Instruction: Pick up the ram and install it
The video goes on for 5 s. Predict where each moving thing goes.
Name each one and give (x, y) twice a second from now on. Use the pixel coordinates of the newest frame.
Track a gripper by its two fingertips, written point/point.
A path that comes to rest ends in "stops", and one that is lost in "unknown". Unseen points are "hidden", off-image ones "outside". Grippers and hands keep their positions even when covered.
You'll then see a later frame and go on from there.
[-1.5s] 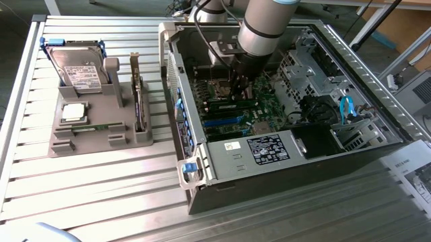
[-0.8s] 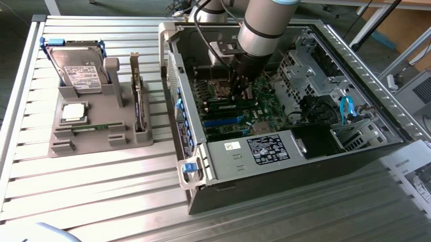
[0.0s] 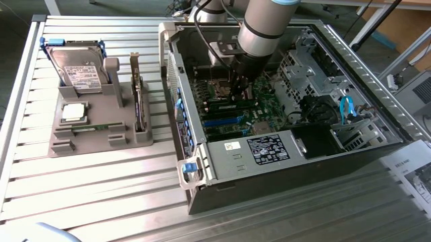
black robot gripper: (234, 102)/(233, 100) (234, 101)/(233, 99) (234, 100)/(233, 98) (234, 99)/(233, 97) (234, 98)/(233, 96) (234, 97)/(233, 95) (234, 97)/(233, 95) (230, 97)/(229, 95) (226, 97)/(225, 95) (222, 97)/(222, 95) (218, 97)/(218, 95)

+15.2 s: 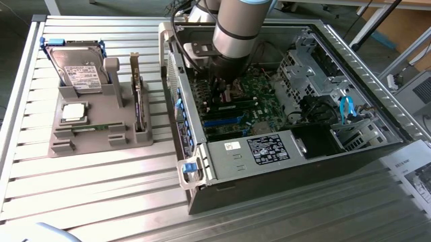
black robot gripper: (213, 104)/(212, 101) (213, 101)/(212, 99) (213, 97)/(212, 95) (213, 93)/(213, 91) (217, 89)/(216, 87) (220, 85)/(220, 83) (224, 82)/(223, 80) (227, 79)/(227, 77) (231, 79)/(231, 77) (236, 79)/(235, 77) (240, 79)/(239, 77)

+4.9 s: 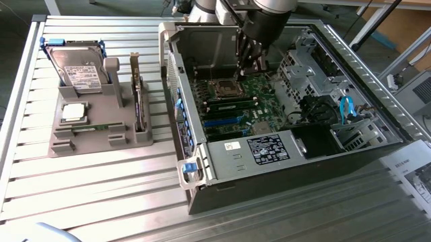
black robot gripper: (239, 79)/(238, 77) (243, 79)/(242, 77) (246, 79)/(246, 77) stops

